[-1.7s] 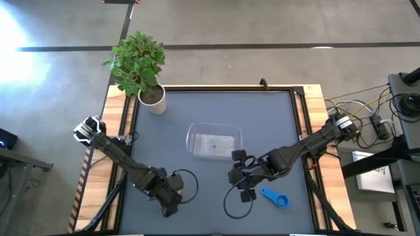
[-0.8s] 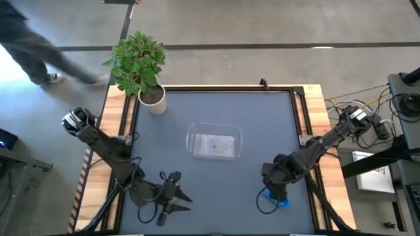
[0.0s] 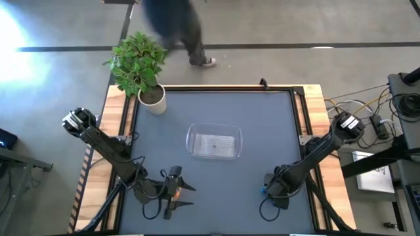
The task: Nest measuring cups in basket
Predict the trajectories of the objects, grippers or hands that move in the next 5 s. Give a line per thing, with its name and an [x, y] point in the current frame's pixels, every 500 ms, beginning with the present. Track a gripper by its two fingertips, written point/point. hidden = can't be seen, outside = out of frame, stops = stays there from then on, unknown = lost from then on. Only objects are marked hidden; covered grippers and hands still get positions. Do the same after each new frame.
blue measuring cup: [276, 198] [259, 195] [234, 188] [207, 183] [201, 185] stops
robot's left gripper: [195, 192]/[193, 204] [194, 189]/[193, 198] [194, 181]/[194, 191] [187, 171]/[188, 184] [190, 176]/[190, 187] [194, 178]/[193, 189] [195, 180]/[194, 189] [195, 182]/[194, 188] [195, 182]/[194, 187] [194, 185]/[194, 185] [194, 186]/[194, 187]
robot's right gripper: [282, 201]/[284, 192] [278, 198]/[278, 197] [236, 186]/[236, 186] [213, 180]/[213, 180] [205, 182]/[205, 182] [205, 182]/[205, 182] [205, 182]/[205, 182] [205, 182]/[205, 182] [205, 182]/[205, 182] [205, 182]/[205, 181] [212, 181]/[212, 180]

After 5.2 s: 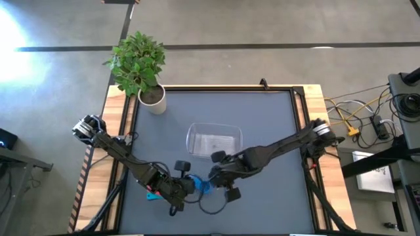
blue measuring cup: [198, 186] [199, 186] [199, 186] [199, 186] [200, 186] [201, 184] [201, 184] [192, 183] [167, 187] [164, 191] [164, 191]
robot's left gripper: [195, 187]/[195, 187] [198, 189]/[198, 189] [200, 183]/[199, 191] [199, 180]/[197, 190] [199, 177]/[196, 187] [198, 178]/[196, 188] [198, 179]/[197, 185] [189, 179]/[188, 186] [159, 187]/[158, 194] [157, 190]/[157, 197] [155, 186]/[156, 198]
robot's right gripper: [214, 182]/[214, 181] [221, 177]/[220, 176] [225, 174]/[224, 172] stops

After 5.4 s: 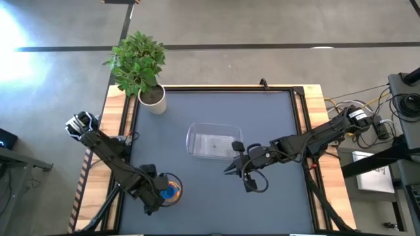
blue measuring cup: [164, 191] [165, 191] [165, 191] [166, 188] [168, 184] [173, 172] [182, 157] [190, 145] [199, 137] [211, 134] [212, 138]
stack of multicolored measuring cups: [165, 192] [167, 192] [167, 191] [169, 189] [171, 186] [177, 174] [188, 159] [196, 147] [205, 138] [215, 136] [215, 140]
robot's left gripper: [156, 183]/[157, 200] [155, 184]/[157, 201] [156, 190]/[156, 197] [157, 190]/[157, 196] [159, 185]/[160, 191] [166, 173]/[166, 179] [176, 159]/[176, 165] [184, 146]/[184, 152] [196, 134]/[196, 139] [205, 133]/[205, 138] [206, 138]/[205, 143]
robot's right gripper: [224, 174]/[224, 173] [224, 174]/[224, 173] [224, 174]/[224, 173] [224, 174]/[224, 173] [224, 174]/[224, 173] [226, 172]/[226, 170] [227, 171]/[227, 169] [230, 167]/[229, 165] [233, 164]/[232, 163] stops

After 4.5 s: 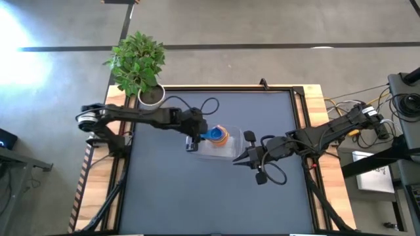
robot's left gripper: [205, 133]/[205, 138] [206, 138]/[205, 143] [205, 134]/[205, 146] [206, 125]/[206, 136] [187, 132]/[187, 140] [171, 138]/[171, 142] [159, 134]/[158, 136] [149, 133]/[148, 136] [155, 136]/[154, 139] [159, 139]/[158, 141] [161, 140]/[160, 142]
robot's right gripper: [233, 164]/[233, 162] [233, 164]/[233, 162] [233, 164]/[233, 162] [233, 164]/[233, 162] [232, 163]/[232, 161] [242, 152]/[241, 150] [256, 142]/[256, 140] [265, 137]/[265, 135] [270, 134]/[270, 133] stops

